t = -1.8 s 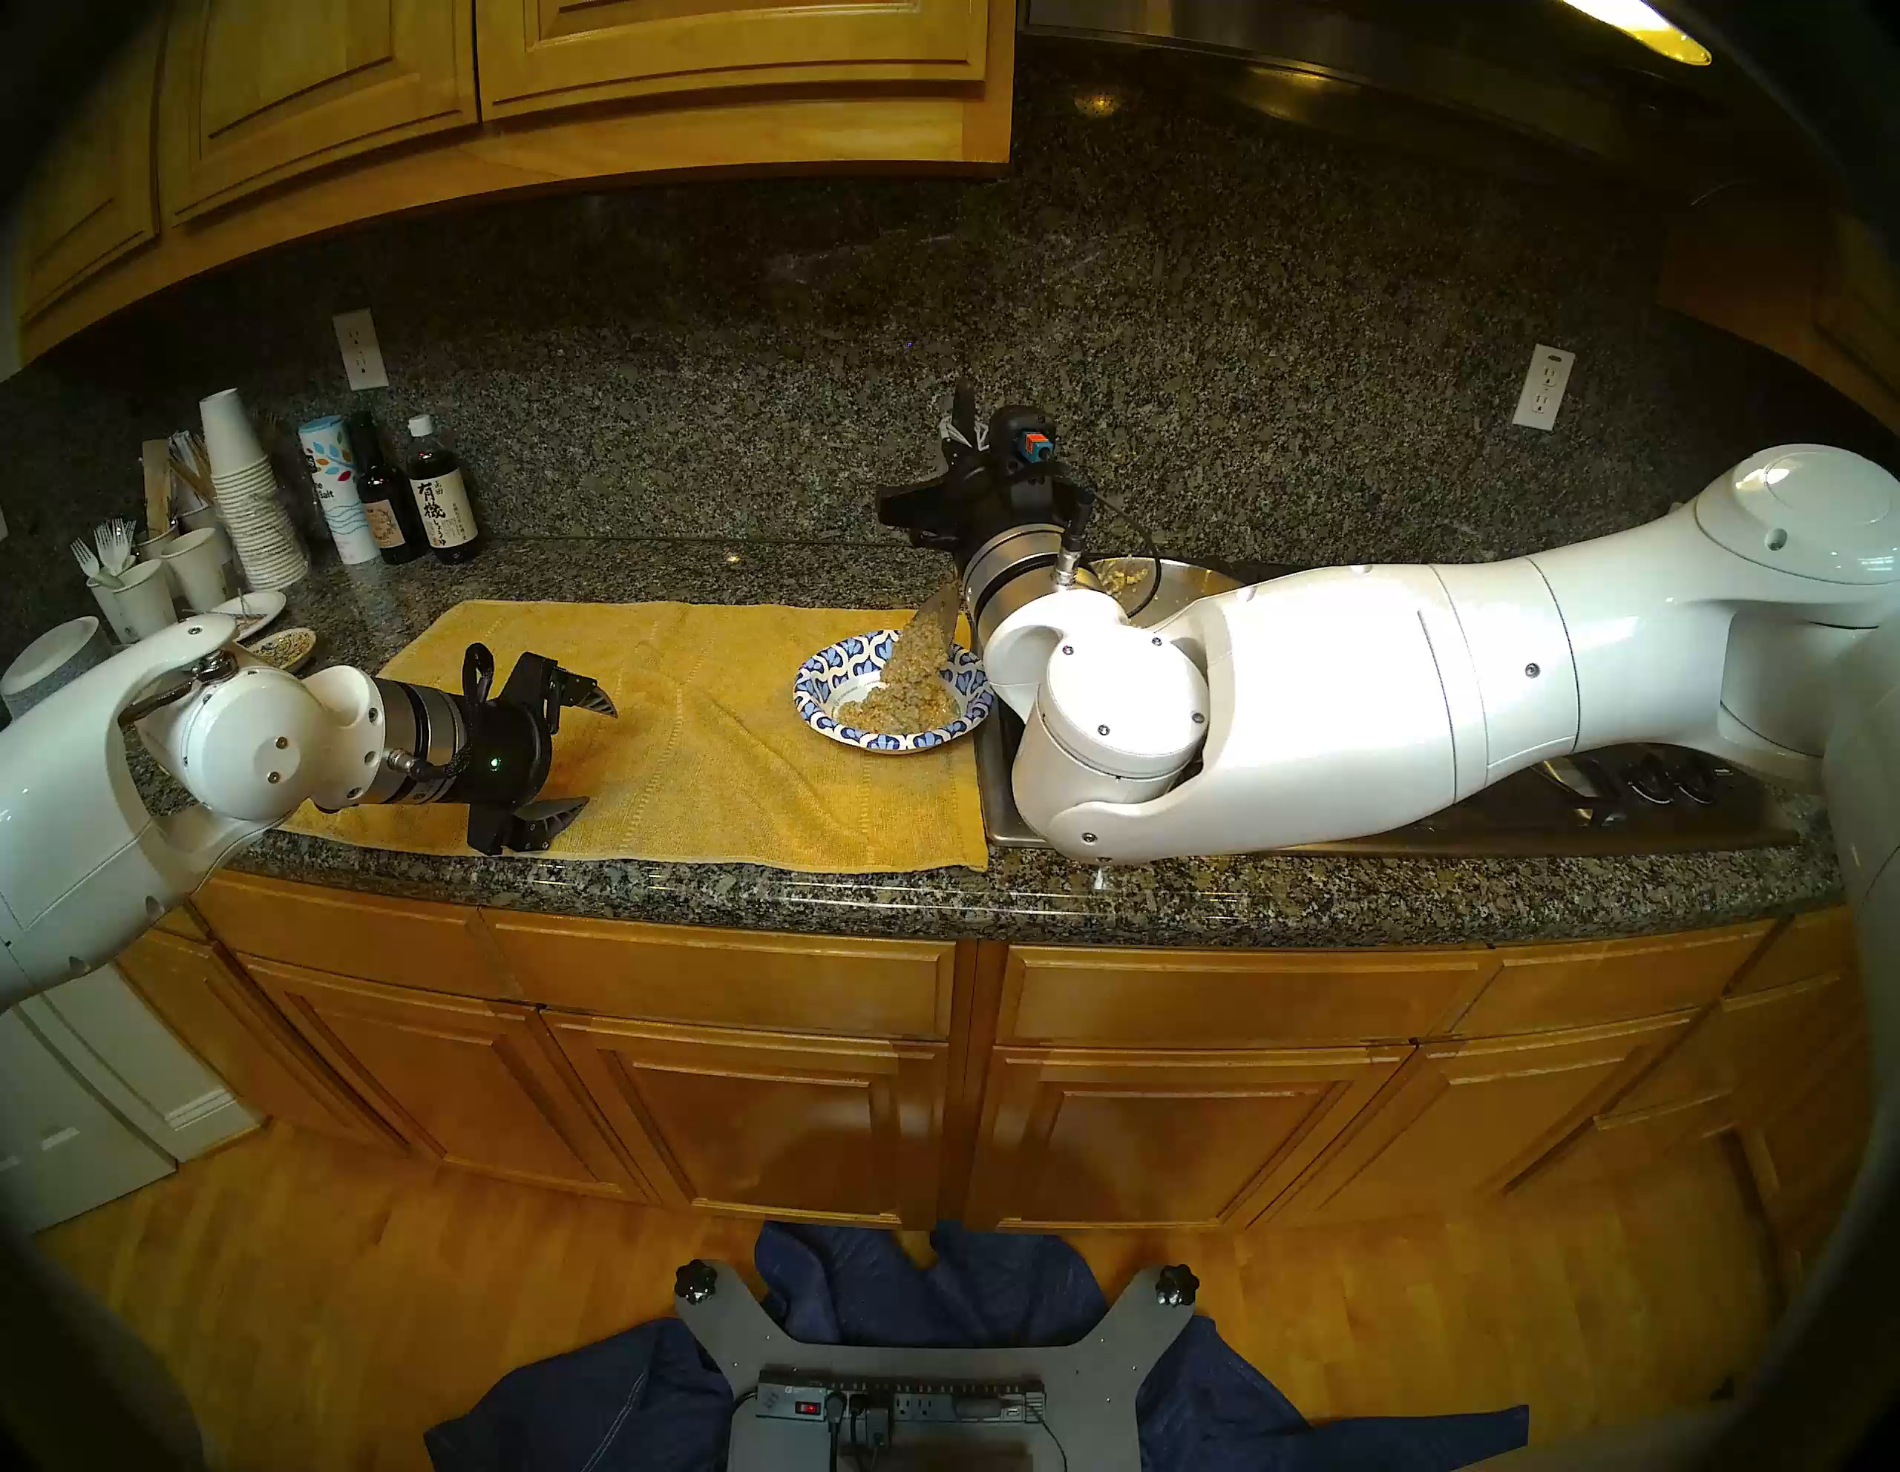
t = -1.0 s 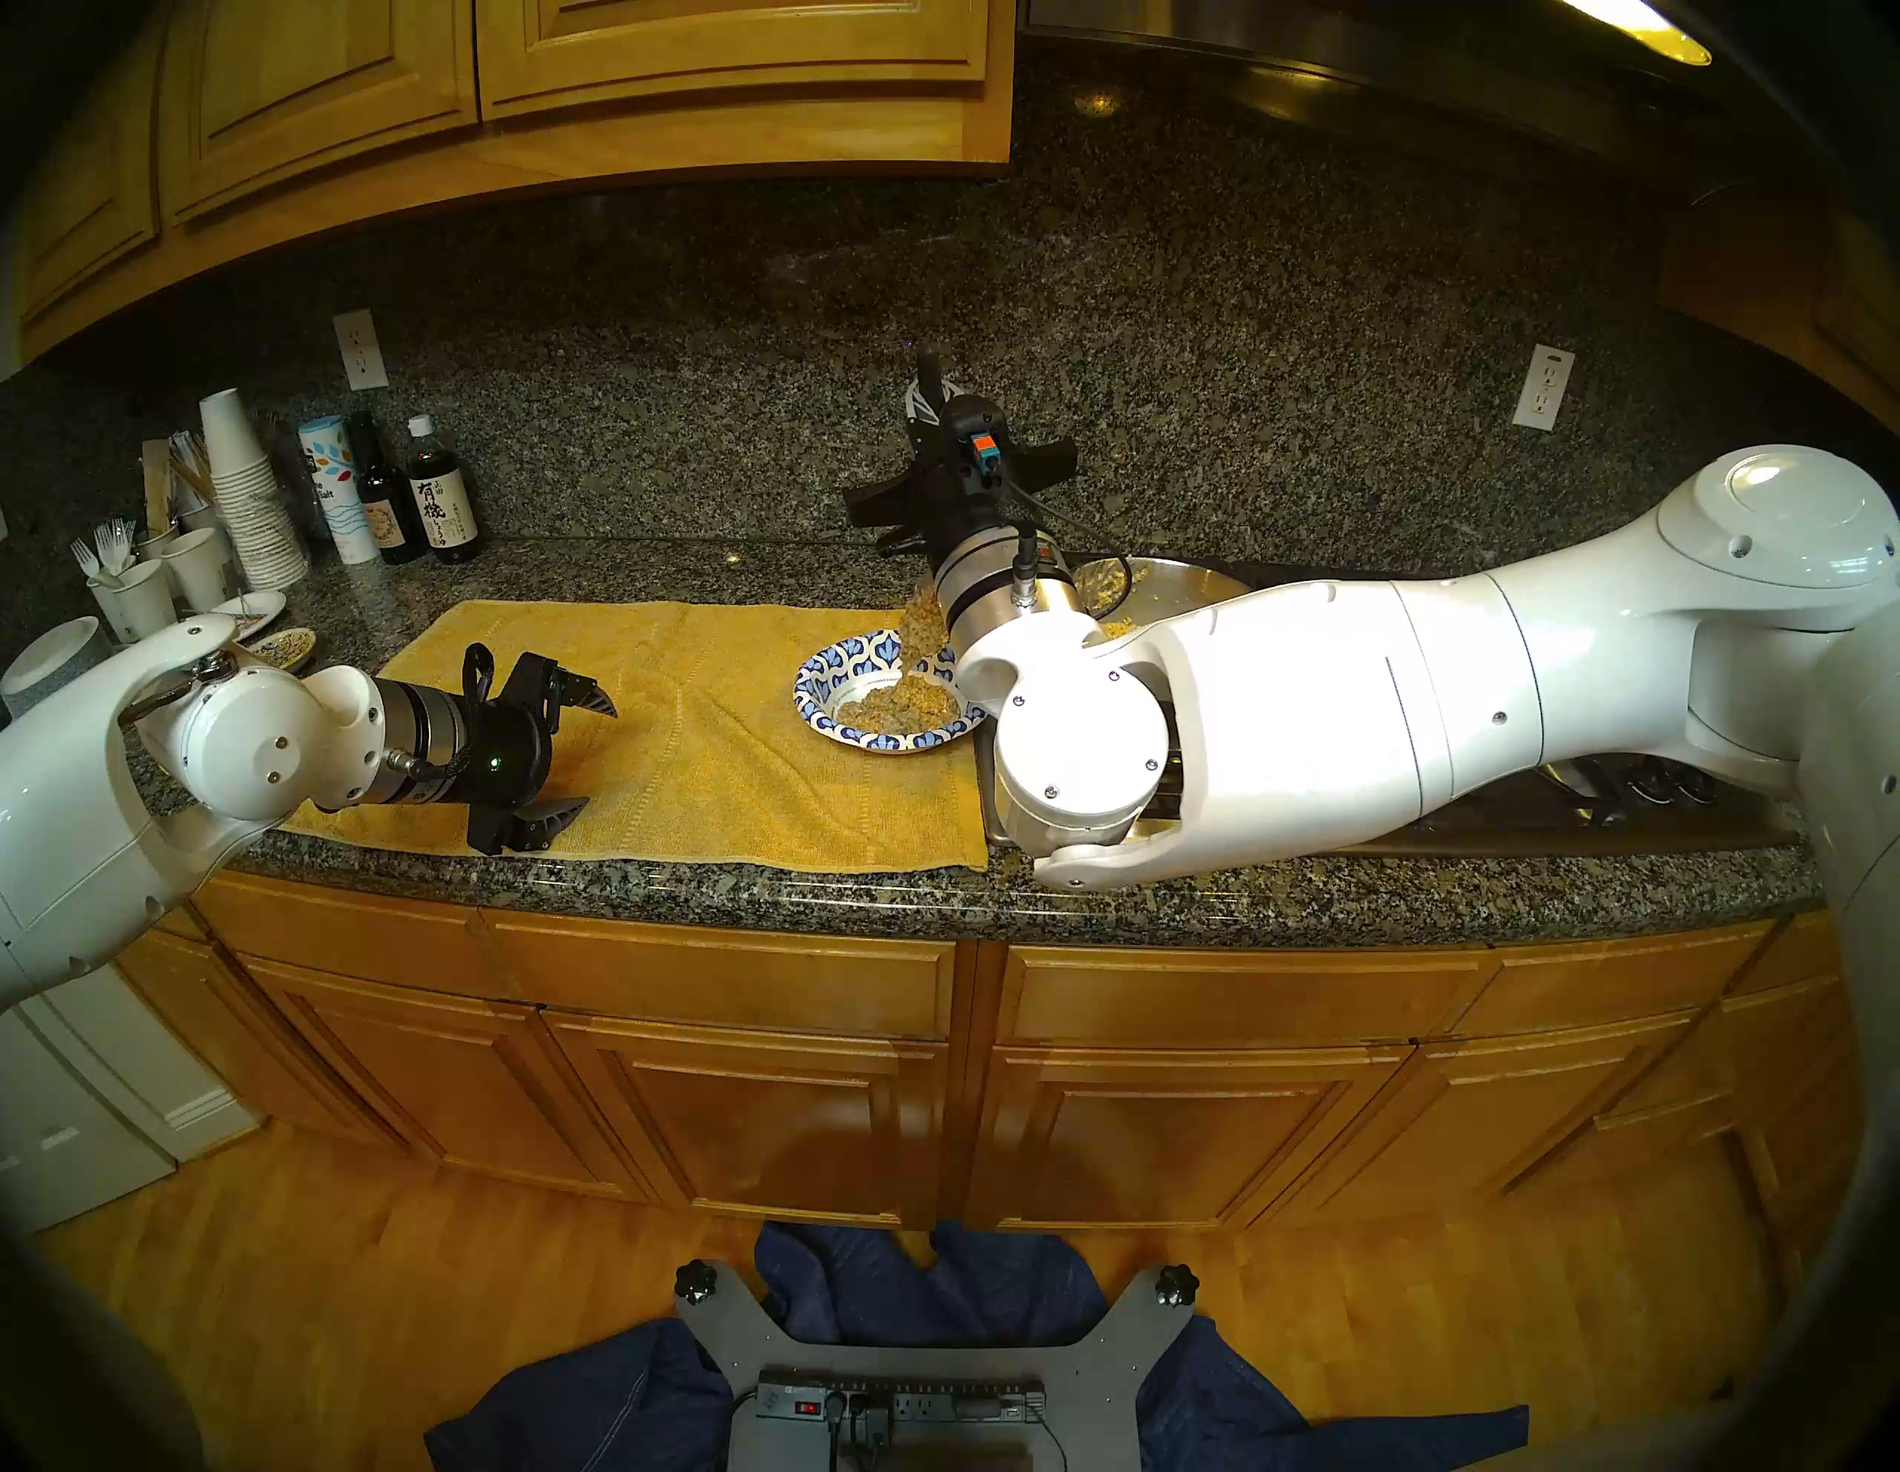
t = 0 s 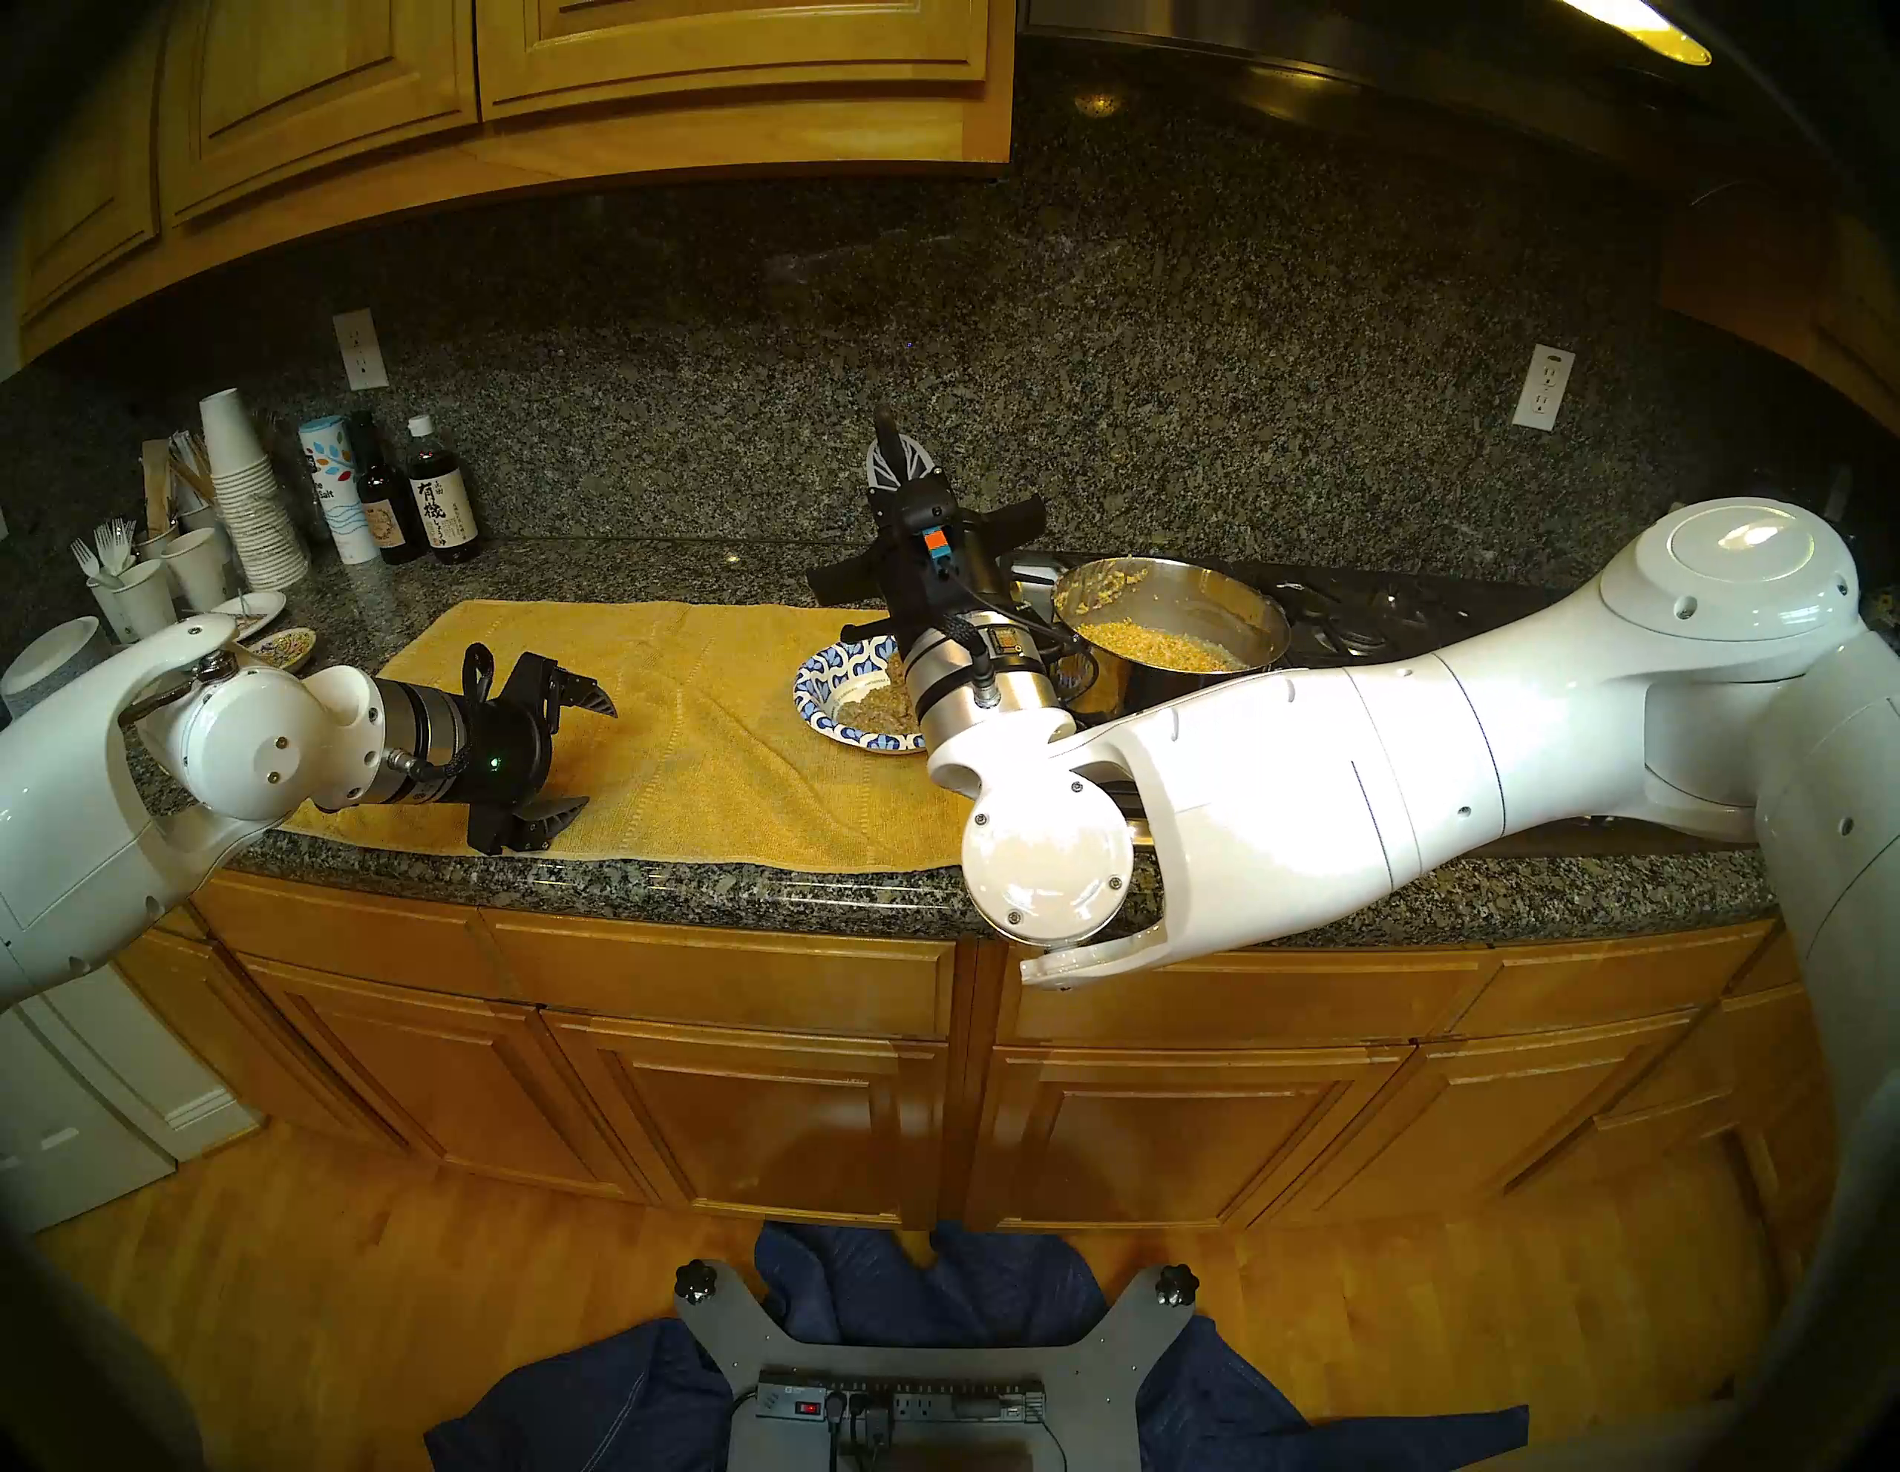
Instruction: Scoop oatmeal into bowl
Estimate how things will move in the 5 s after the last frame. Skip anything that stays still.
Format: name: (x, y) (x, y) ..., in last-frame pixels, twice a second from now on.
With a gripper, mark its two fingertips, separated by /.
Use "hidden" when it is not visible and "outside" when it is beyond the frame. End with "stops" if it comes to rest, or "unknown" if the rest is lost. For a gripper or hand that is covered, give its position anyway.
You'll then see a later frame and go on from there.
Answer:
serving spoon with black handle: (914, 585) (920, 537) (905, 555) (893, 562) (882, 576) (894, 557) (925, 513) (957, 484) (989, 454) (1087, 472) (1184, 490)
robot's right gripper: (902, 476)/(899, 477) (912, 417)/(909, 418) (857, 513)/(854, 514) (873, 433)/(869, 434) (846, 485)/(843, 486) (874, 451)/(871, 453) (885, 403)/(882, 404) (901, 400)/(898, 401) (1027, 311)/(1024, 311) (1172, 308)/(1169, 308) (1254, 355)/(1251, 355)

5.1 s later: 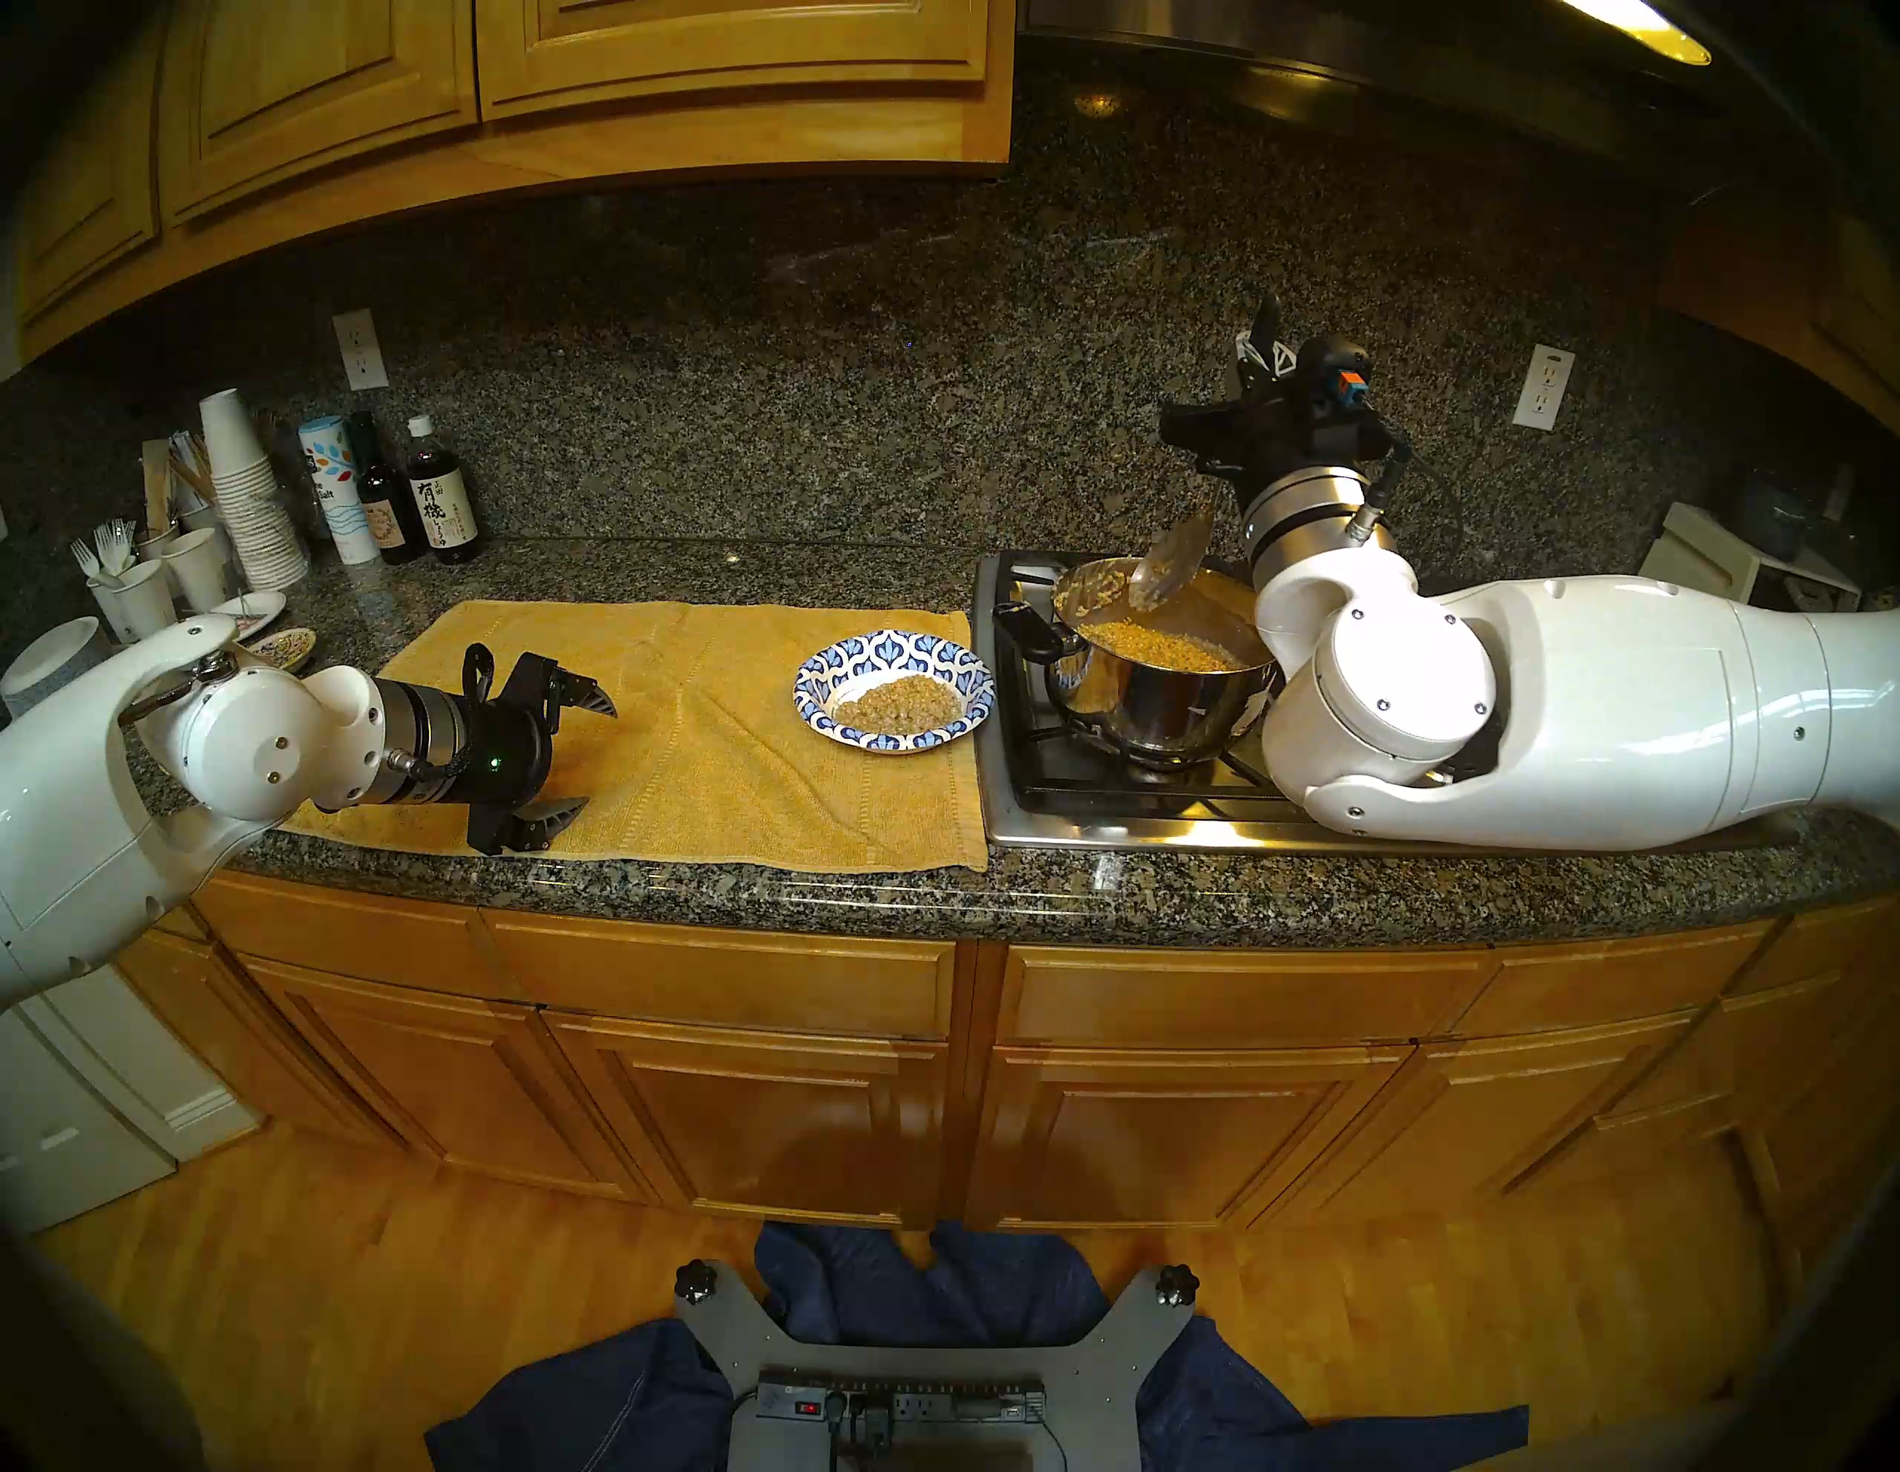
serving spoon with black handle: (1199, 502) (1256, 600) (1247, 605) (1187, 602) (1187, 614) (1244, 629) (1258, 628) (1271, 627) stops
robot's right gripper: (1264, 366)/(1261, 366) (1317, 512)/(1314, 512) (1314, 528)/(1311, 527) (1247, 540)/(1244, 539) (1259, 556)/(1256, 556) (1309, 595)/(1307, 594) (1325, 608)/(1323, 607) (1327, 625)/(1324, 624) (1369, 643)/(1309, 616) (1414, 563)/(1344, 525) (1482, 540)/(1404, 492)

